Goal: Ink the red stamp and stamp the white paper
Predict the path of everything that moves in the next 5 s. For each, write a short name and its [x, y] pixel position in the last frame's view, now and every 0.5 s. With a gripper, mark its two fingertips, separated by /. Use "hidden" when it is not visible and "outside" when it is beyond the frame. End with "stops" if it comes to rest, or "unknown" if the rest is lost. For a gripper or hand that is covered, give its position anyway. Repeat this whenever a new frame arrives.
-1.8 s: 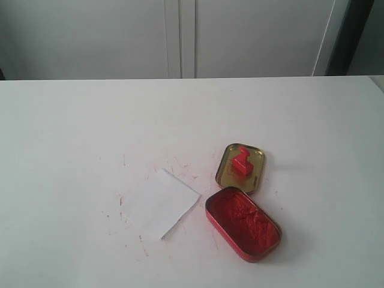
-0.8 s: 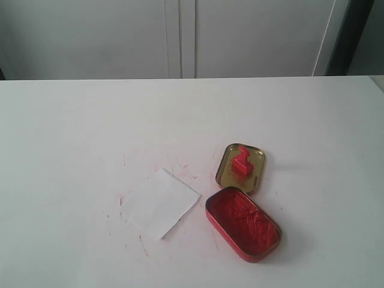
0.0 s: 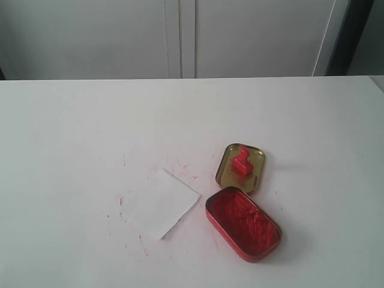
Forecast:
red stamp: [242, 162] [242, 162] [242, 162] [242, 162] [242, 162] [242, 162] [242, 162] [242, 162] [242, 162] [243, 162] [245, 154]
robot's right gripper: outside outside outside [352, 135]/[352, 135] [301, 123]/[301, 123] [259, 131]/[259, 131] [235, 143]/[244, 140] [237, 153]/[246, 149] [235, 157]/[244, 153] [236, 164]/[244, 161] [238, 162]/[244, 159]

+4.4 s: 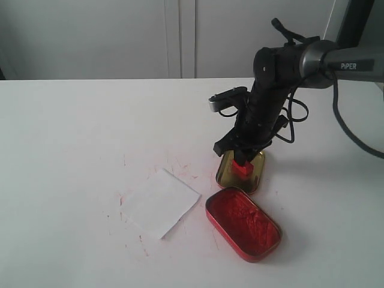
red stamp: [242, 163] [245, 156] [247, 148] [254, 163] [248, 185] [244, 192] [239, 199] [236, 205] [236, 205] [239, 201] [241, 197]
robot's right gripper: [236, 164]/[244, 161] [237, 163]/[243, 161] [241, 149]/[247, 147] [257, 162]/[264, 160] [242, 185]/[249, 181] [233, 195]/[241, 191] [232, 193]/[240, 189] [233, 207]/[239, 202] [233, 210]/[240, 206] [234, 202]/[240, 198] [233, 197]/[239, 193]

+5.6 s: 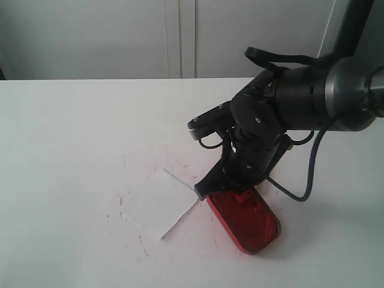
red stamp: [241, 191] [242, 193] [244, 196] [243, 195] [242, 194] [241, 195] [238, 199] [236, 198] [235, 198] [235, 199] [232, 184]
red ink pad tin: [243, 217] [246, 219] [248, 221] [248, 220] [247, 219] [246, 219] [244, 221] [243, 221] [242, 221] [241, 223] [237, 211]
robot's right gripper: [235, 189]/[241, 186] [240, 194]/[246, 190] [239, 194]/[245, 191] [235, 183]/[241, 179] [239, 194]/[244, 190] [233, 194]/[238, 190] [231, 198]/[236, 194] [231, 194]/[236, 190] [230, 197]/[235, 193] [230, 197]/[235, 193] [228, 182]/[233, 178]

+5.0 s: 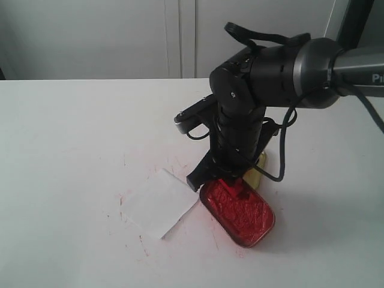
red stamp: [232, 184] [230, 194] [229, 187] [212, 181] [175, 189] [159, 195] [161, 197] stops
red ink pad tin: [237, 211] [239, 221] stops
robot's right gripper: [228, 182]/[233, 178] [228, 195]/[233, 191] [226, 188]/[232, 184] [208, 175]/[213, 172] [168, 186]/[174, 183] [152, 194]/[157, 191] [157, 193]/[162, 189] [162, 204]/[167, 200] stops

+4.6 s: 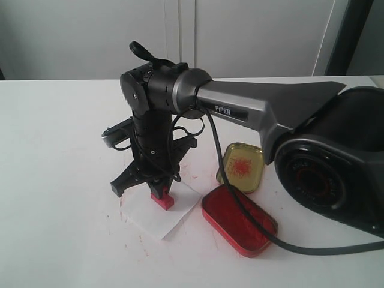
red stamp: [163, 197] [163, 197] [165, 197] [167, 192] [168, 191] [170, 194] [171, 189] [177, 171] [189, 138] [190, 144] [191, 155]
robot's right gripper: [160, 209]/[165, 205] [160, 205]/[166, 201] [159, 198]/[164, 194] [164, 193]/[169, 189] [161, 182]/[166, 178] [166, 191]/[171, 187] [166, 189]/[171, 185] [172, 174]/[178, 172] [185, 133]/[190, 134] [183, 139]/[187, 142] [188, 151]/[192, 154]

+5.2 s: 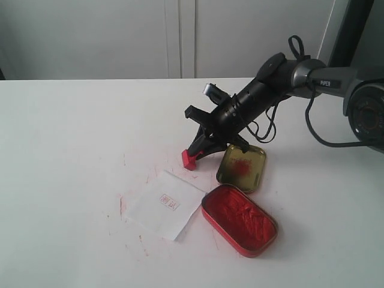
robot's right gripper: [187, 155]/[191, 157] [184, 152]/[194, 158] [201, 132]/[213, 136] [211, 130]/[211, 130] [236, 130]/[236, 130] [276, 140]/[276, 140] [340, 145]/[340, 145] [366, 153]/[366, 153] [371, 150]/[371, 150] [377, 156]/[377, 156] outside

